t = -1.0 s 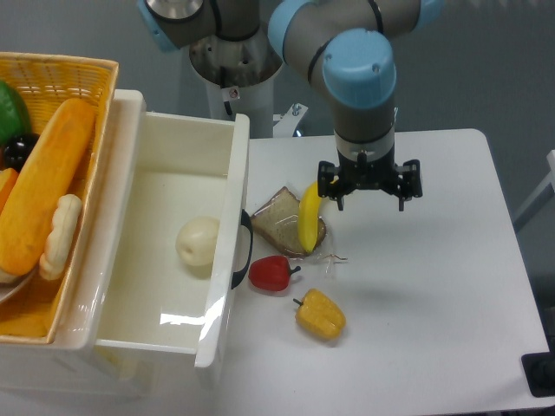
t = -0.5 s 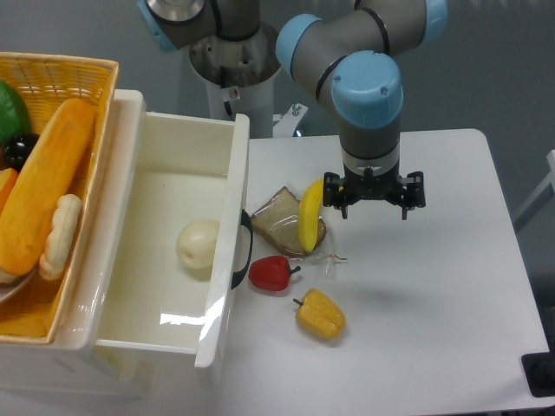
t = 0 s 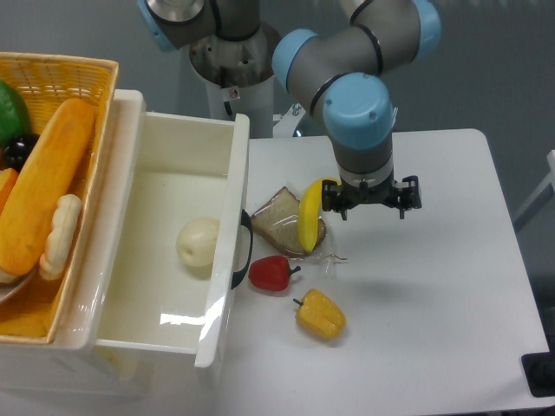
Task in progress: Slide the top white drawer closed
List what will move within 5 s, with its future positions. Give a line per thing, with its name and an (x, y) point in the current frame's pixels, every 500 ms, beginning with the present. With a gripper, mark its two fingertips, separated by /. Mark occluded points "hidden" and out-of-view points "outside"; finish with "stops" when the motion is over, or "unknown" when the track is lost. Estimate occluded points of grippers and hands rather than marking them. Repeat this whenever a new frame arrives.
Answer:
white drawer with black handle: (172, 238) (172, 238) (172, 238) (172, 238) (168, 238) (159, 237) (145, 235) (122, 231) (109, 230) (104, 229) (101, 229)
pale round pear: (199, 242) (199, 242) (199, 242) (199, 242) (195, 241) (187, 240) (173, 238) (153, 236) (140, 234) hidden hidden
gripper: (401, 211)/(348, 213) (388, 222)/(339, 236) (359, 247)/(311, 258) (328, 260)/(279, 267) (317, 264)/(267, 269) (309, 267)/(259, 271) (294, 269)/(243, 270) (274, 271)/(222, 269) (261, 271)/(209, 268) (255, 272)/(204, 268) (254, 271)/(203, 268)

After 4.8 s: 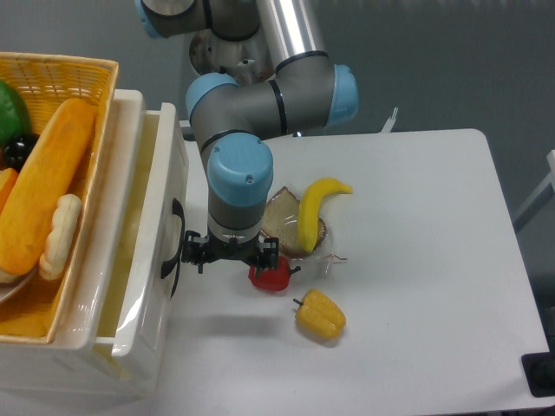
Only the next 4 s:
white drawer with black handle: (102, 229) (99, 228) (95, 228) (92, 227) stops
gripper: (255, 271)/(203, 268) (250, 271)/(198, 267) (246, 271)/(195, 267) (244, 269)/(193, 264) (245, 269)/(194, 265) (243, 268)/(191, 264) (242, 266)/(191, 262) (285, 257)/(234, 258) (388, 224)/(334, 217)

